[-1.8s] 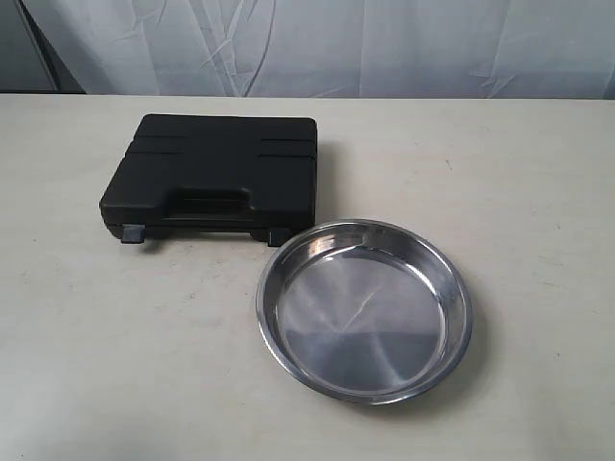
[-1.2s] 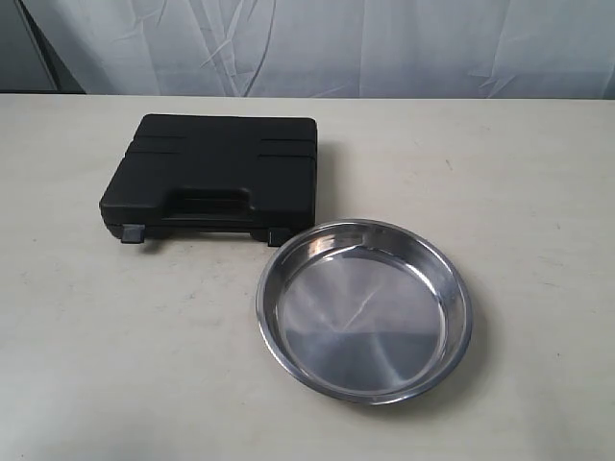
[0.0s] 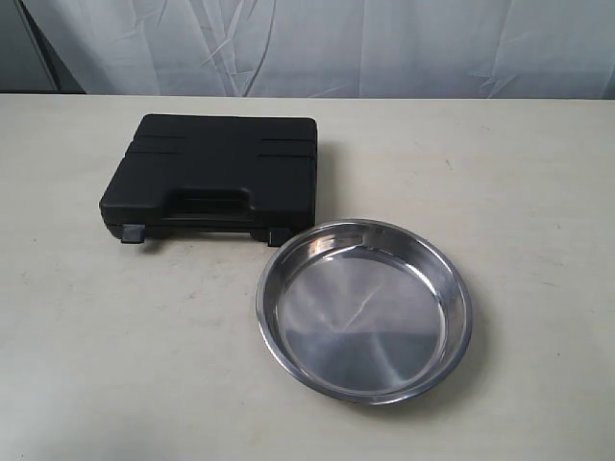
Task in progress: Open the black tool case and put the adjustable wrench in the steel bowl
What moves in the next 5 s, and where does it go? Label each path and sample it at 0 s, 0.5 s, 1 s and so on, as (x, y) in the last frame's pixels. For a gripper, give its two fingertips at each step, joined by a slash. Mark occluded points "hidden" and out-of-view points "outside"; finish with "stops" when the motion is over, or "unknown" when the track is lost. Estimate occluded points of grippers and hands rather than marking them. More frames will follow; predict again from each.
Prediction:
black tool case: (211, 179) (211, 179) (211, 179) (211, 179) (211, 179) (211, 179) (211, 180) (213, 185) (225, 177) (257, 152) (296, 139)
black-handled adjustable wrench: hidden hidden hidden hidden hidden hidden hidden hidden (236, 196) (256, 186) (283, 175)
robot's right gripper: outside outside (372, 37)/(373, 37) (195, 173)/(211, 155) (197, 236)/(218, 208) (203, 229)/(213, 214) (191, 197)/(202, 183) (173, 174)/(183, 161) (179, 114)/(189, 103) (270, 40)/(278, 32) (313, 22)/(321, 15)

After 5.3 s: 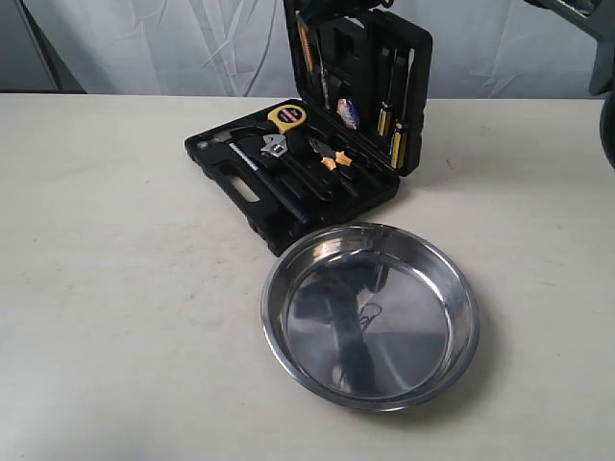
black tool case: (317, 132) (328, 133) (341, 142) (352, 158) stops
robot's right gripper: (345, 9)/(354, 2) (365, 32)/(398, 1) (386, 18)/outside (354, 33)/(357, 31) (267, 133)/(268, 132) (311, 160)/(311, 160) (351, 97)/(351, 97) (314, 145)/(314, 145) (346, 141)/(346, 141) (317, 123)/(317, 123) (312, 150)/(312, 150)

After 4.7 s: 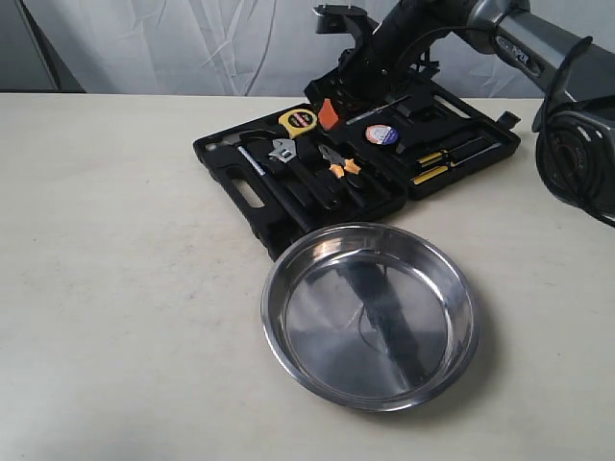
black-handled adjustable wrench: (305, 175) (305, 175) (305, 177) (302, 177) (296, 161) (300, 152) (349, 188) (399, 223) (429, 254) (396, 291) (369, 308)
robot's right gripper: (322, 126)/(322, 126) (298, 165)/(298, 165) (291, 160)/(315, 148) (289, 177)/(312, 166) (286, 177)/(301, 170) (276, 141)/(289, 135) (293, 111)/(308, 106) (352, 148)/(369, 141) (405, 246)/(425, 239) (374, 281)/(391, 274) (352, 304)/(366, 293)

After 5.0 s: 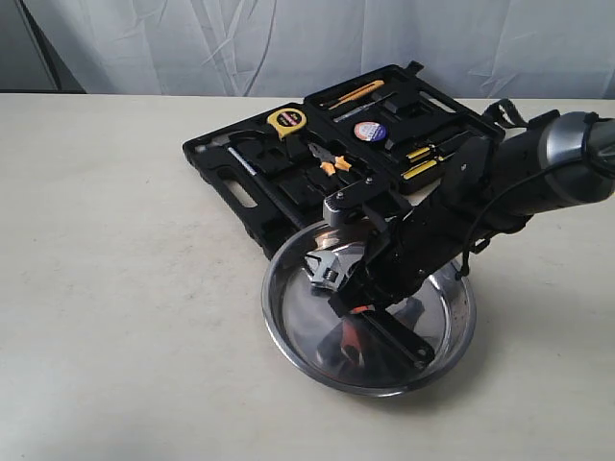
black-handled adjustable wrench: (369, 308) (366, 316) (364, 321) stops
robot's right gripper: (352, 304)/(366, 293) (344, 313)/(367, 297) (357, 281)/(357, 281) (390, 220)/(390, 220) outside outside outside outside outside stops

